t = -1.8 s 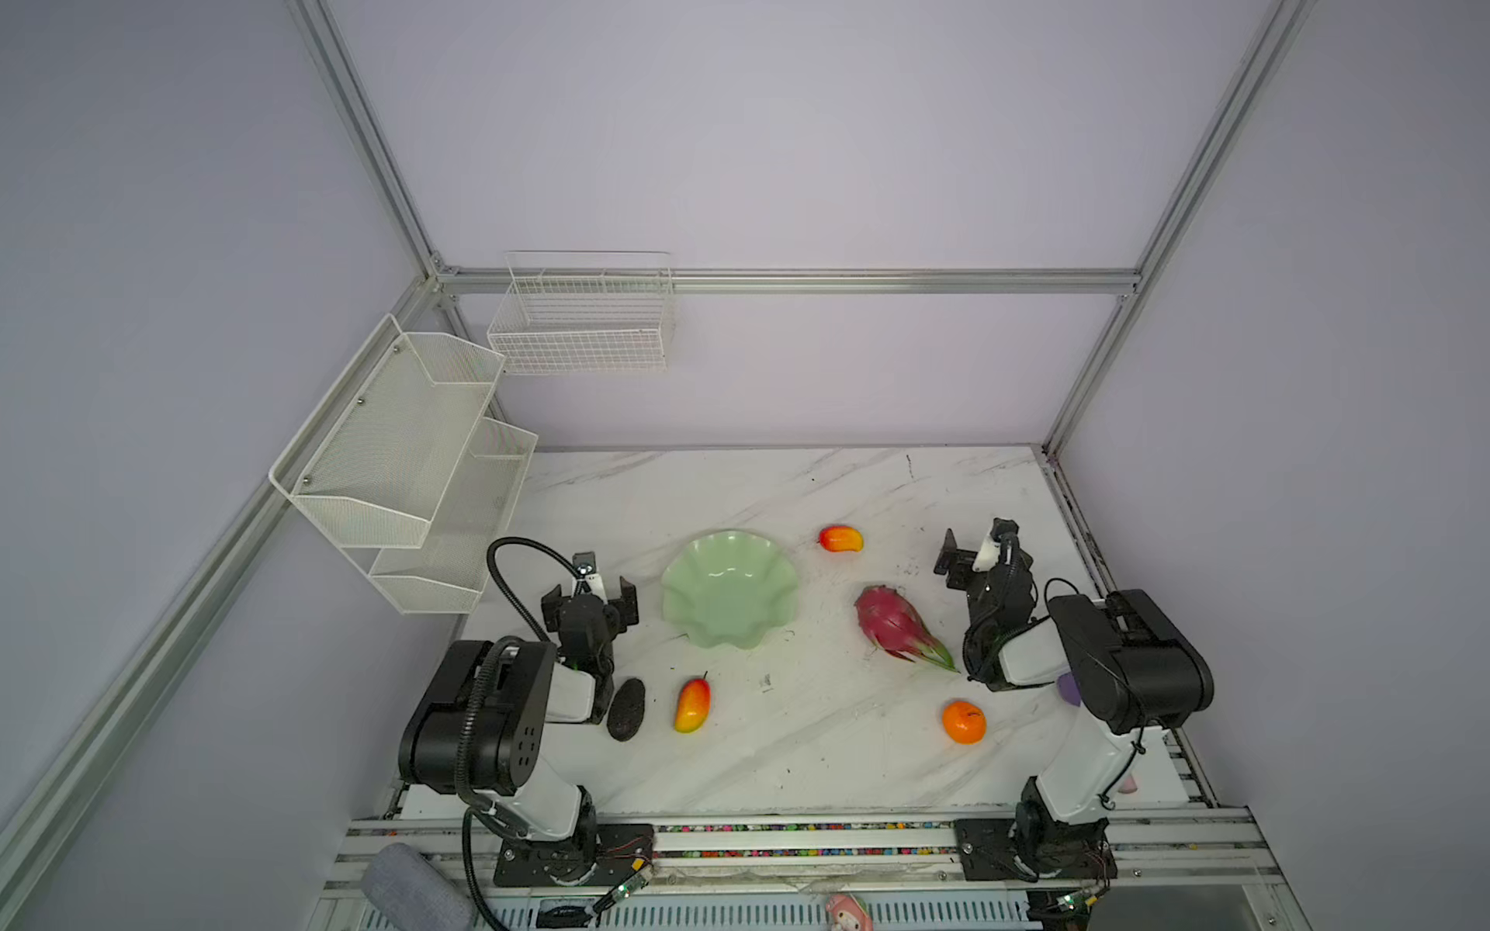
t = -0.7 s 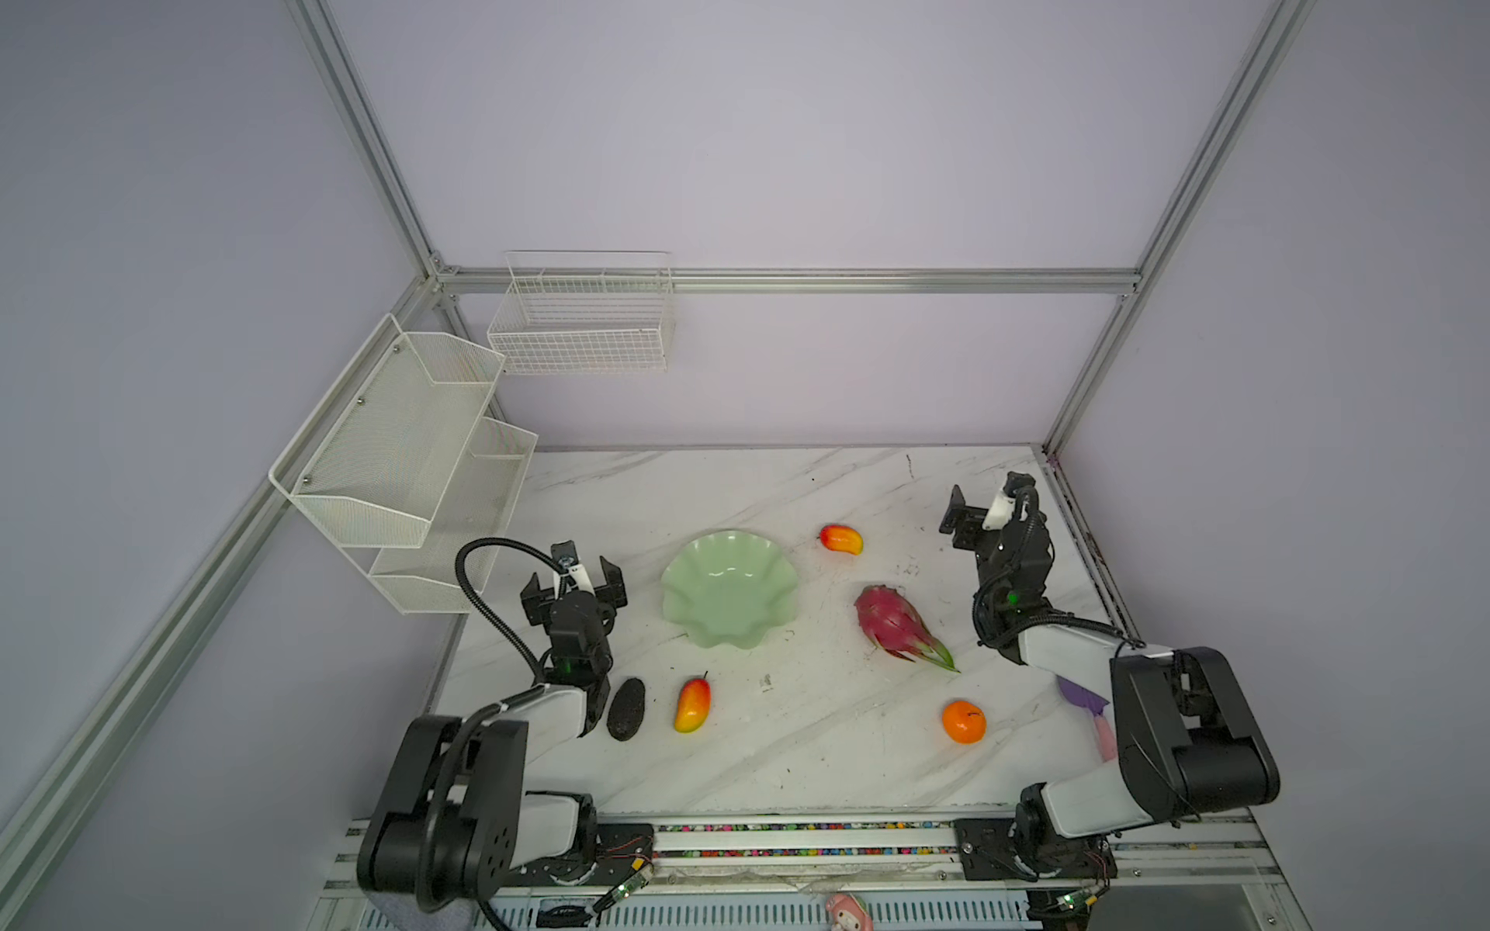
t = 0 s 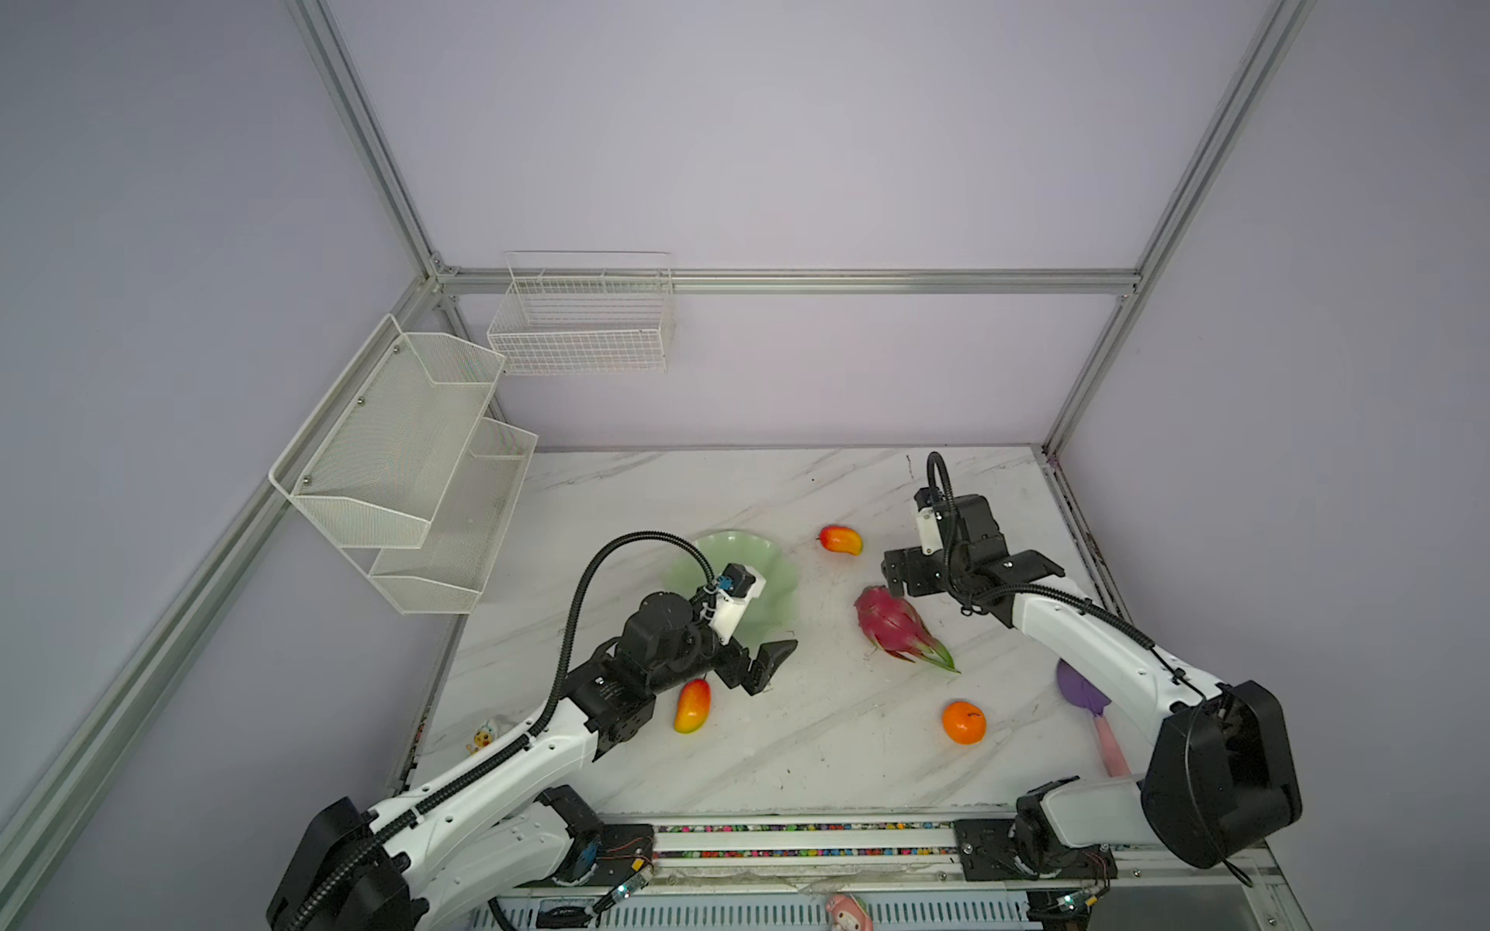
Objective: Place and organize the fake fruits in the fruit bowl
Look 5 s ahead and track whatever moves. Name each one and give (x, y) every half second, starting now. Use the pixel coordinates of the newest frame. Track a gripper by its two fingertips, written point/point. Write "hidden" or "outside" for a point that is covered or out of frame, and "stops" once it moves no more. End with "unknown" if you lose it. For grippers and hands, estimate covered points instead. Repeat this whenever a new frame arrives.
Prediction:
pink dragon fruit: (899, 626) (899, 626) (897, 632) (866, 598) (756, 555) (722, 557) (723, 562) (720, 565) (719, 550) (735, 562) (747, 591)
robot's left gripper: (750, 598)/(794, 642) (759, 608)/(798, 657) (761, 607)/(800, 656) (753, 601)/(796, 648) (651, 567)/(716, 585) (610, 592)/(679, 602) stops
robot's right gripper: (882, 568)/(936, 559) (864, 610)/(913, 592) (863, 636)/(910, 613) (862, 620)/(902, 600) (700, 543)/(733, 516) (700, 581)/(732, 557) (699, 585)/(730, 560) (696, 578)/(726, 553) (696, 573)/(726, 548) (715, 571)/(748, 545) (723, 608)/(755, 581)

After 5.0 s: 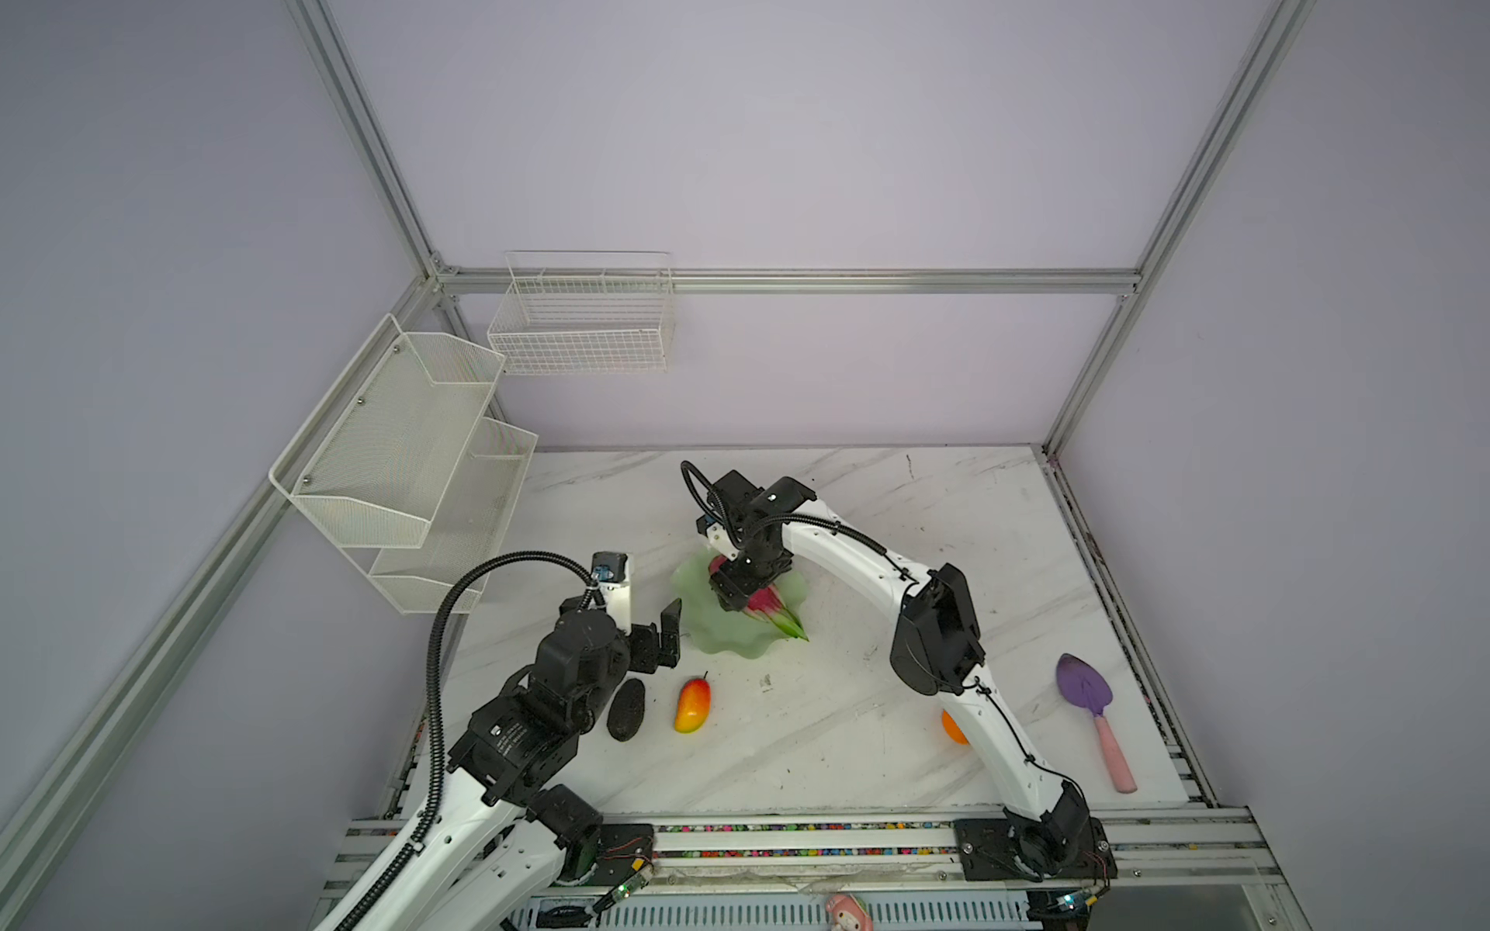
dark avocado: (626, 708) (626, 708) (627, 706) (630, 702) (632, 698) (656, 667) (696, 631) (715, 616) stops
robot's left gripper: (611, 593)/(679, 603) (607, 605)/(675, 611) (593, 697)/(651, 688) (609, 704)/(656, 690) (614, 710)/(643, 701) (659, 640)/(685, 629) (695, 611)/(718, 598) (699, 610)/(725, 596) (694, 602)/(726, 586) (684, 671)/(723, 664) (686, 699)/(725, 699)
robot's right gripper: (723, 608)/(755, 581) (719, 620)/(755, 587) (712, 605)/(749, 572) (734, 594)/(768, 557) (750, 630)/(779, 598) (791, 593)/(824, 572) (791, 597)/(822, 576) (790, 598)/(820, 578) (786, 596)/(817, 577) (784, 610)/(813, 590) (782, 624)/(810, 602)

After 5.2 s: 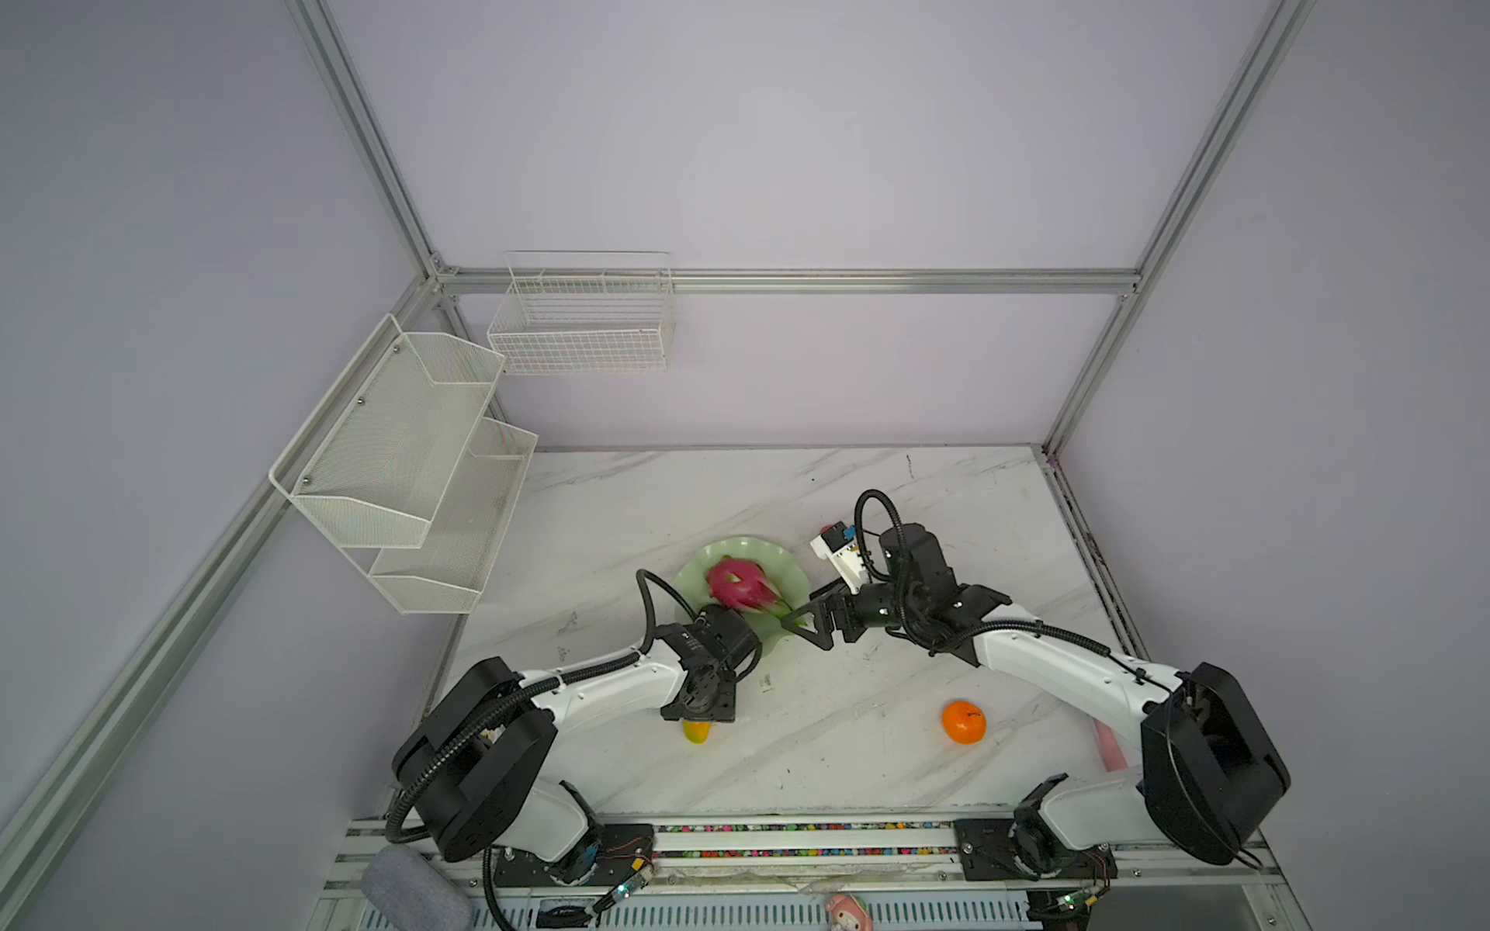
red-yellow mango: (699, 715) (699, 698) (694, 598) stops
red-yellow mango: (841, 538) (841, 538) hidden hidden (841, 538) (841, 538) hidden (836, 538) (818, 517) (789, 542) (780, 559)
robot's left gripper: (687, 707)/(723, 708) (687, 688)/(715, 690) (684, 582)/(710, 585) (686, 593)/(712, 598) (680, 591)/(711, 598) (672, 546)/(722, 554) (670, 594)/(724, 603) stops
robot's right gripper: (783, 623)/(810, 600) (784, 621)/(813, 598) (776, 609)/(804, 587) (782, 613)/(810, 589) (784, 601)/(816, 579) (820, 532)/(867, 522) (814, 535)/(856, 516) (823, 550)/(847, 537) (813, 529)/(835, 516) (775, 565)/(793, 551) (768, 574)/(790, 559)

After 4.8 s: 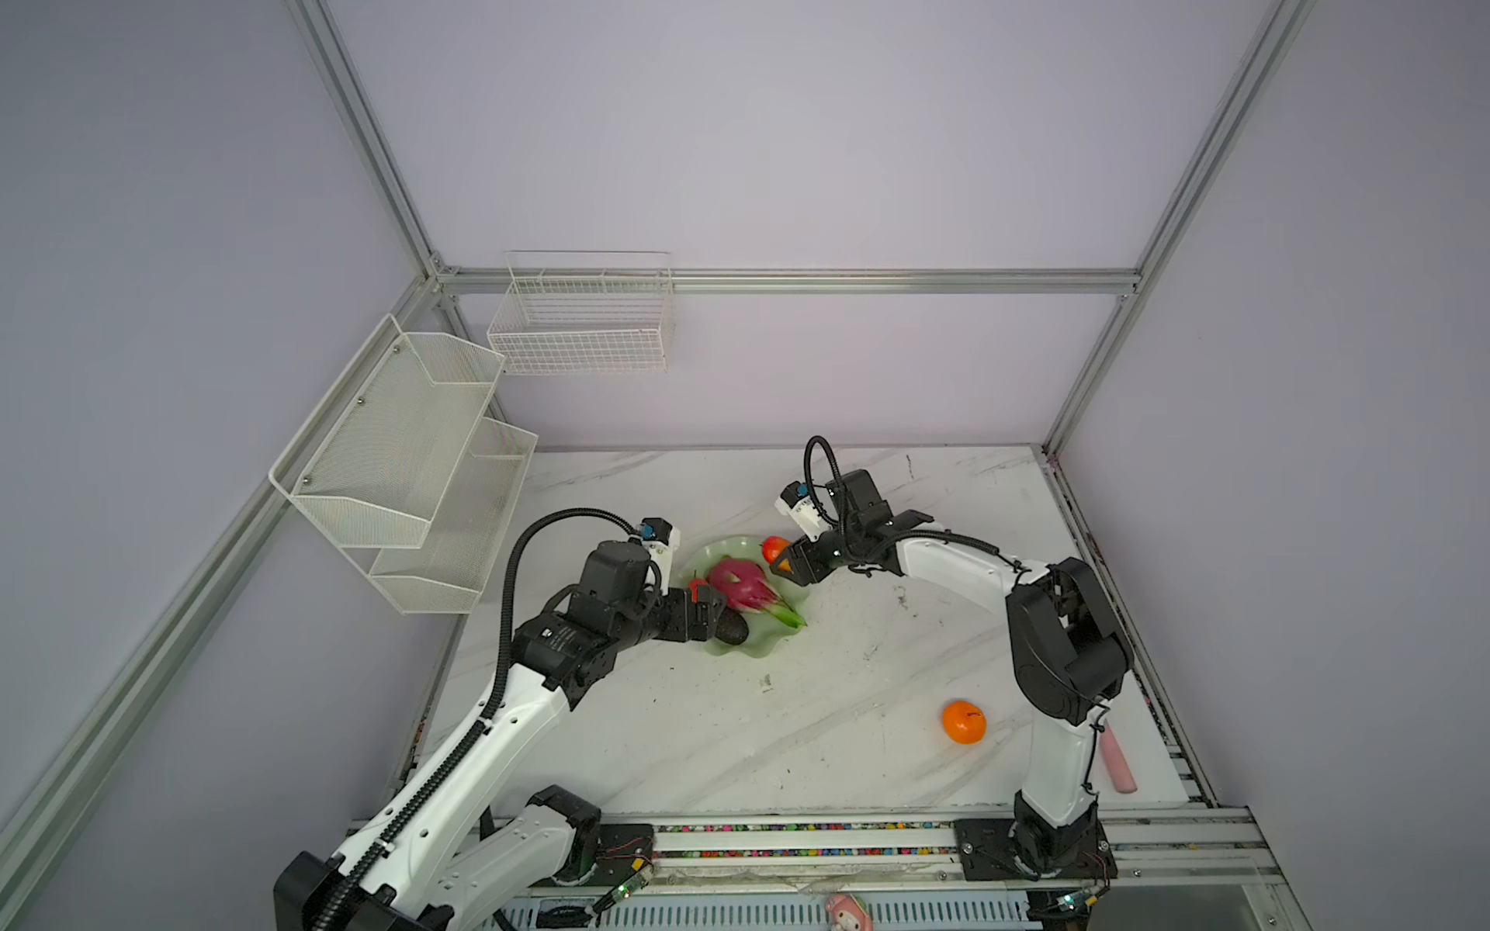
round orange: (961, 722) (961, 722) (961, 722) (961, 722) (961, 722) hidden hidden (775, 596) (768, 613) (759, 628) hidden
robot's left gripper: (669, 595)/(724, 599) (667, 598)/(722, 602) (682, 603)/(735, 612) (739, 622)/(785, 649) (747, 623)/(791, 654) (745, 619)/(789, 652) (735, 613)/(782, 643) (650, 602)/(712, 612) (626, 620)/(690, 621) stops
robot's right gripper: (771, 570)/(791, 556) (765, 576)/(790, 559) (854, 542)/(908, 543) (922, 653)/(980, 683) (940, 673)/(988, 722) (935, 685)/(975, 733) (929, 674)/(957, 705) (818, 567)/(852, 579) (745, 619)/(779, 613) (742, 637)/(779, 626) (731, 628)/(774, 616)

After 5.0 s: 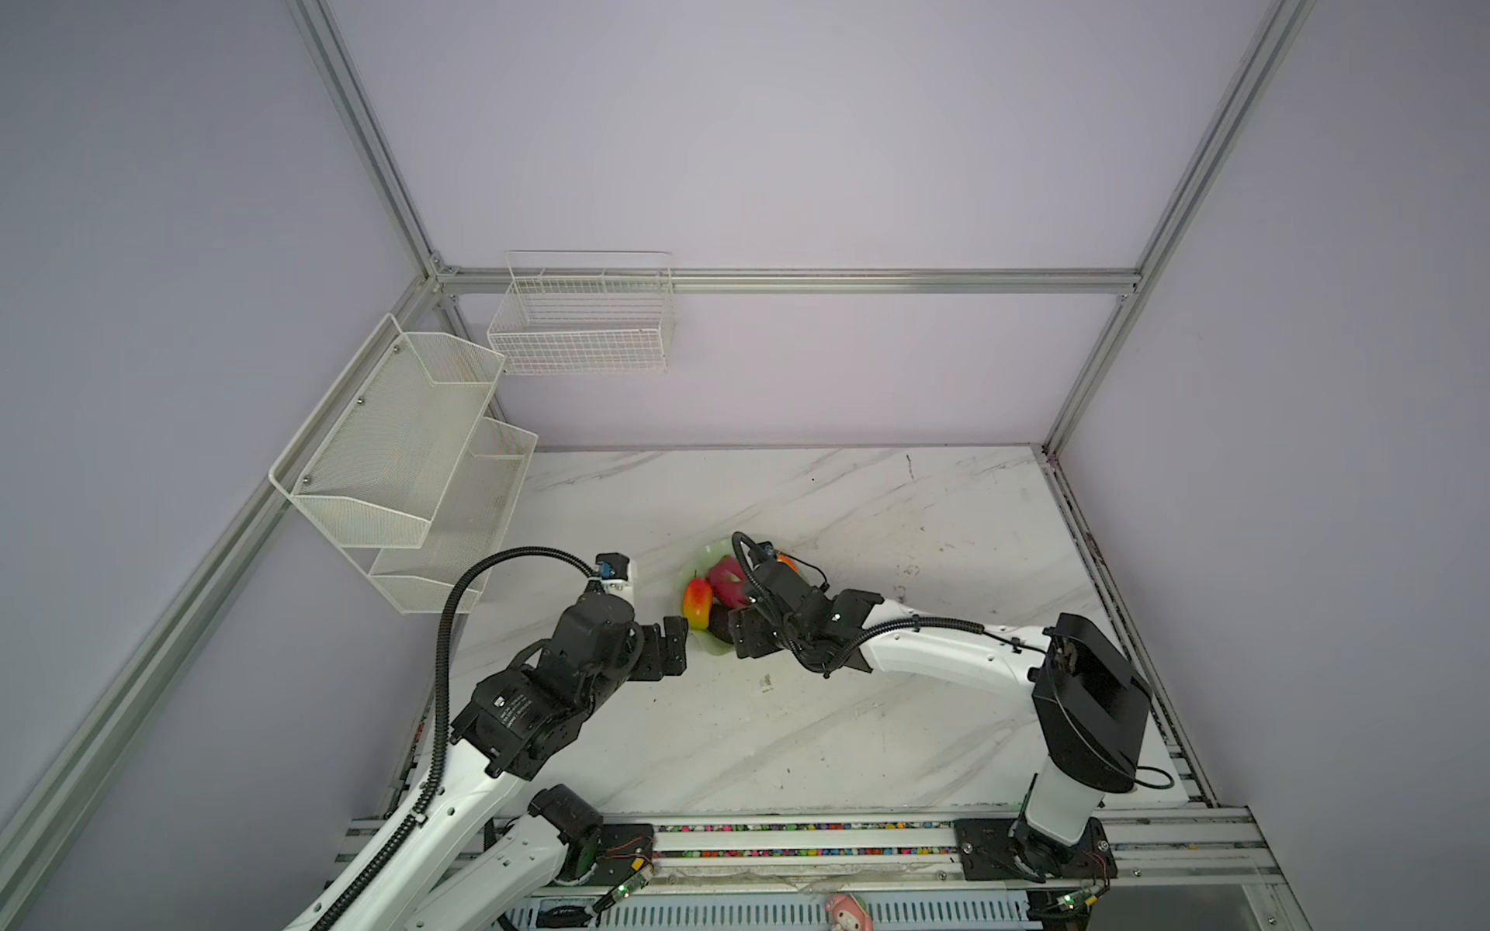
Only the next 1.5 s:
robot's left gripper: (622, 624)/(686, 624) (605, 602)/(672, 600) (547, 612)/(608, 603) (559, 593)/(618, 585)
robot's right gripper: (731, 626)/(774, 614) (851, 520)/(906, 526) (970, 547)/(1026, 567) (950, 541)/(1004, 548)

